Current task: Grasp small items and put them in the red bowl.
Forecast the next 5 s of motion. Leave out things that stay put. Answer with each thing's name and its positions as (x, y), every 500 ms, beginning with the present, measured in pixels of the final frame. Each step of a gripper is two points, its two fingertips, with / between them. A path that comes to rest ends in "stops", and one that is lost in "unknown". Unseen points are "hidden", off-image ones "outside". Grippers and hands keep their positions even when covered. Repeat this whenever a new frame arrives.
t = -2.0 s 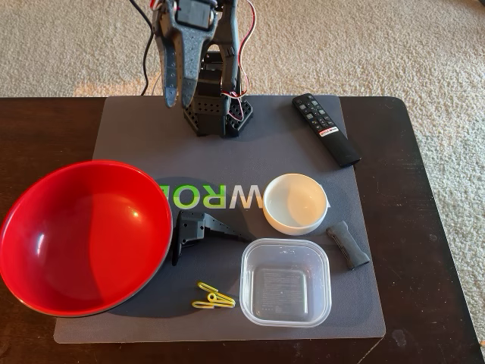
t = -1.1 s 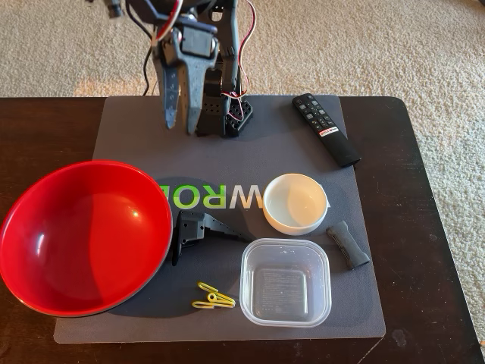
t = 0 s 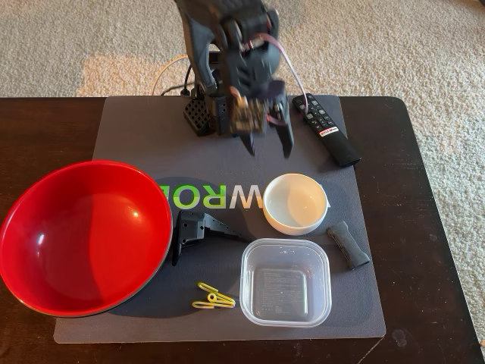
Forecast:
small white bowl: (295, 204) (295, 204) (290, 202) (281, 206) (276, 209) (276, 209) (258, 198) (229, 178) (164, 186) (89, 242) (105, 253)
black robot gripper: (253, 155)/(287, 158) (258, 190)/(283, 191) (260, 191)/(275, 193) (254, 172)/(262, 174) (241, 175)/(266, 184) (236, 199)/(267, 209) (230, 187)/(244, 194) (206, 164)/(213, 170) (150, 165)/(152, 171) (83, 212)/(85, 220) (100, 221)/(107, 233)

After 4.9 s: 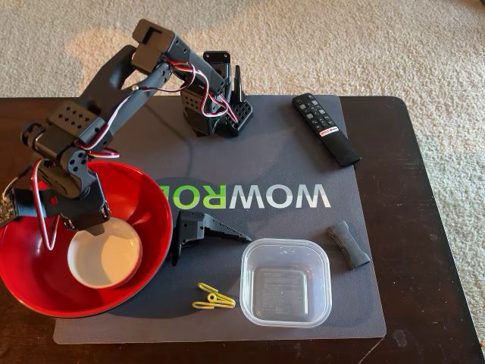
clear plastic container: (286, 283) (286, 283) (286, 283) (285, 281) (265, 281) (157, 258) (89, 238) (90, 235) (94, 234) stops
dark gray rubber grip: (348, 245) (348, 245) (348, 245) (348, 245) (348, 245) (348, 245) (348, 245) (348, 245) (348, 245) (348, 245) (334, 244)
black robot gripper: (93, 225)/(97, 235) (127, 203)/(146, 223) (194, 217)/(223, 240) (234, 243)/(251, 256) (227, 249)/(234, 256) (138, 215)/(140, 222) (76, 197)/(76, 206) (106, 179)/(122, 195) (212, 194)/(242, 199) (295, 231)/(332, 222) (307, 242)/(341, 234)

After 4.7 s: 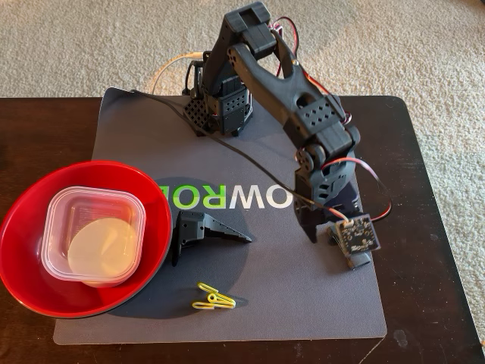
clear plastic container: (94, 234) (94, 234) (94, 234) (84, 234) (68, 233) (54, 233) (53, 231) stops
dark gray rubber grip: (348, 245) (325, 244) (303, 242) (240, 233) (150, 218) (74, 208) (60, 215) (48, 221) stops
black pointed plastic part: (202, 232) (202, 232) (202, 232) (202, 232) (202, 232) (202, 232) (202, 232) (202, 231) (207, 226) (201, 224) (157, 236)
black robot gripper: (314, 243)/(355, 232) (303, 241)/(333, 235) (291, 239)/(310, 237) (235, 224)/(251, 231) (150, 199)/(166, 218) (94, 182)/(112, 210) (157, 195)/(182, 218) (207, 207)/(236, 223) (206, 210)/(227, 220) (197, 214)/(212, 220) (158, 221)/(171, 231)

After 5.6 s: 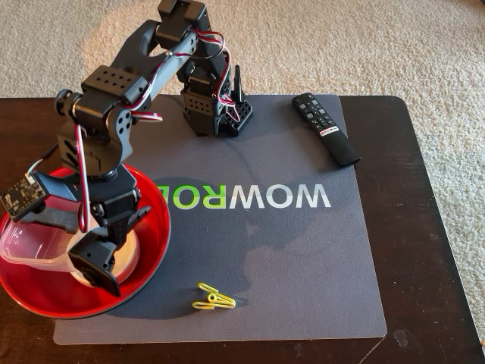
black pointed plastic part: (105, 249) (109, 244) (113, 239) stops
black remote control: (326, 130) (326, 130) (326, 130) (326, 130) (334, 131) (339, 131) (339, 131) (337, 136) (335, 141) (265, 159) (178, 181)
black robot gripper: (112, 230)/(121, 245) (179, 189)/(202, 188) (246, 149)/(283, 131) (282, 128)/(324, 104) (299, 128)/(337, 107) (313, 129)/(346, 113) (324, 127)/(352, 116) (323, 141)/(350, 133) (322, 155)/(347, 150) (248, 170)/(267, 175) (157, 186)/(167, 201)

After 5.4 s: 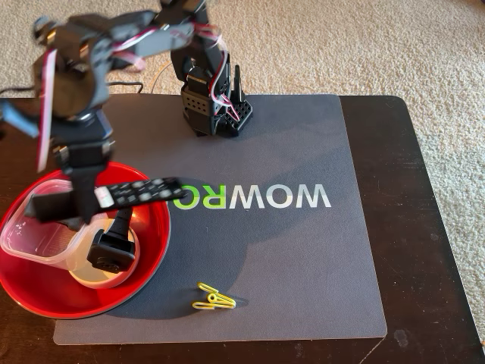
dark gray rubber grip: (55, 212) (52, 209) (49, 205) stops
black remote control: (108, 199) (105, 220) (102, 241) (100, 258) stops
yellow wire clip: (214, 298) (214, 298) (214, 298) (214, 298) (214, 298) (214, 298) (214, 298) (214, 298) (214, 296) (214, 291) (226, 291)
black robot gripper: (84, 198)/(87, 223) (105, 180)/(117, 204) (126, 162)/(146, 186) (147, 147)/(173, 170) (168, 147)/(189, 166) (188, 147)/(205, 162) (208, 174)/(226, 190) (216, 244)/(235, 270) (209, 288)/(220, 314) (210, 287)/(215, 302) (221, 290)/(227, 303)

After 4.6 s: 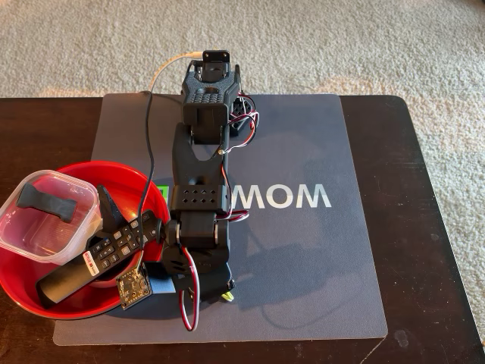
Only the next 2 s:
yellow wire clip: (214, 290) (229, 292) (135, 255) (51, 238) (38, 243)
black robot gripper: (210, 287)/(214, 300) (224, 290)/(230, 303) (125, 253)/(125, 266) (38, 223)/(31, 247) (50, 212)/(48, 246)

